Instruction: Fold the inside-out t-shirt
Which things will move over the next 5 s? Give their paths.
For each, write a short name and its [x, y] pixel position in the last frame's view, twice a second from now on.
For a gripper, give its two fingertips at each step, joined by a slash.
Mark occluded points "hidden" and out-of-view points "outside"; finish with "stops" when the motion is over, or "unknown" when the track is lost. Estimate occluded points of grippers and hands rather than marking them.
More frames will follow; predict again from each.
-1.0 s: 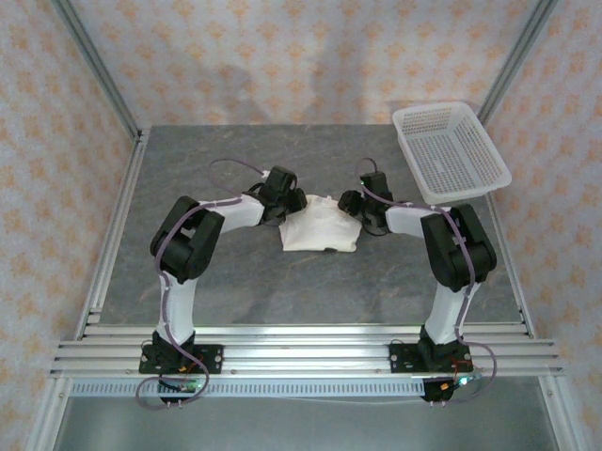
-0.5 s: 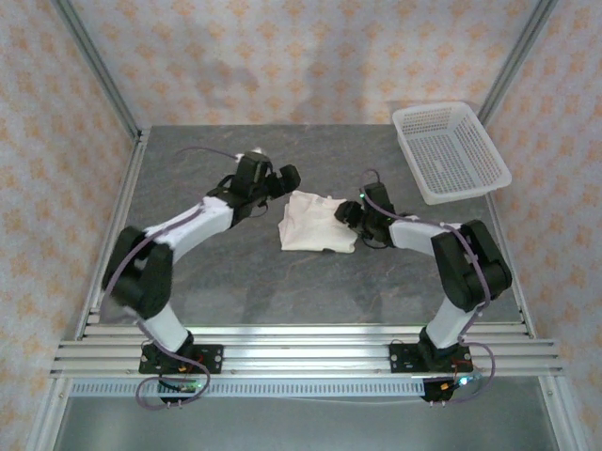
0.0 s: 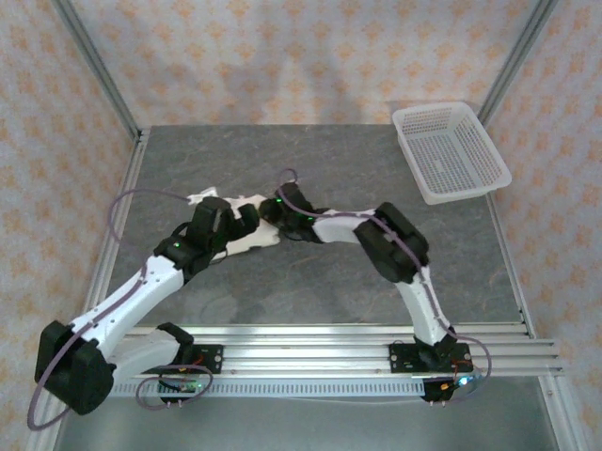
white folded t-shirt: [243, 225] [206, 226] [204, 226] [198, 199] [190, 166] [185, 147] stops
robot's left gripper: [220, 224]/[250, 211] [200, 257]/[218, 233] [208, 253]/[216, 233] [201, 222]/[205, 206] [195, 182]/[197, 167] [188, 162]/[190, 147] [176, 167]/[181, 141] [179, 191]/[204, 169] [156, 229]/[189, 214] [178, 219]/[211, 214] unknown
robot's right gripper: [261, 210]/[270, 215] [274, 191]/[286, 200] [303, 200]/[317, 208] [308, 202]/[323, 209] [312, 199]/[327, 207] [313, 198]/[328, 205] [348, 192]/[369, 201] [413, 205]/[446, 221] [423, 216]/[454, 229] [419, 208]/[450, 220] unknown

